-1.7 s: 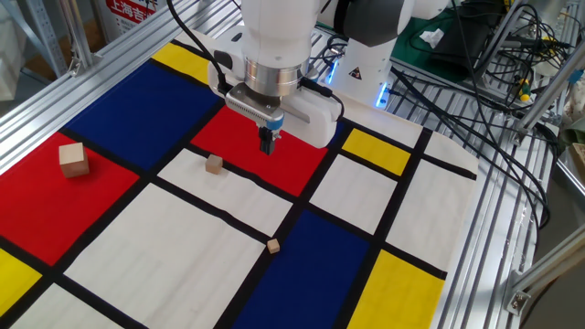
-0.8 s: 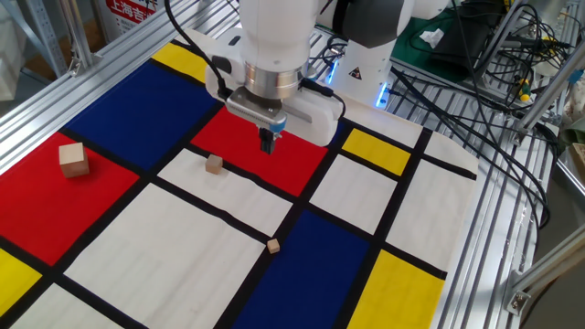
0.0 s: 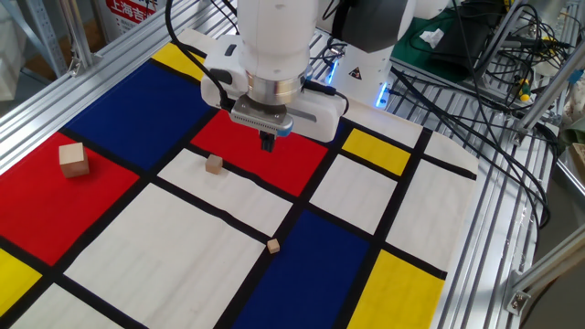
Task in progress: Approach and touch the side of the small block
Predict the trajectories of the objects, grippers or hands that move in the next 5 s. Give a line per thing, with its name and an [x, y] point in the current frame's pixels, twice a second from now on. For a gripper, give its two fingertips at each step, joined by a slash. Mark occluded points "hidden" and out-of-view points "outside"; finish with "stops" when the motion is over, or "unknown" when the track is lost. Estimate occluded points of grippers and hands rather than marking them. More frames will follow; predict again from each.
gripper: [267, 148]/[267, 148] [267, 148]/[267, 148] [267, 148]/[267, 148] [267, 148]/[267, 148] [267, 148]/[267, 148] [267, 148]/[267, 148] [266, 148]/[266, 148] [255, 145]/[255, 145] [249, 143]/[249, 143] [249, 152]/[249, 152] [249, 163]/[249, 163]

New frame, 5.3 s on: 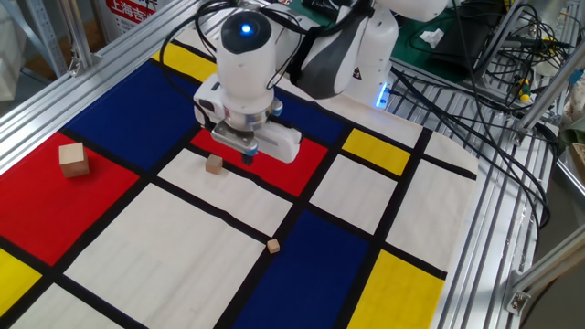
gripper: [247, 163]/[247, 163] [246, 161]/[246, 161] [231, 167]/[231, 167] stops

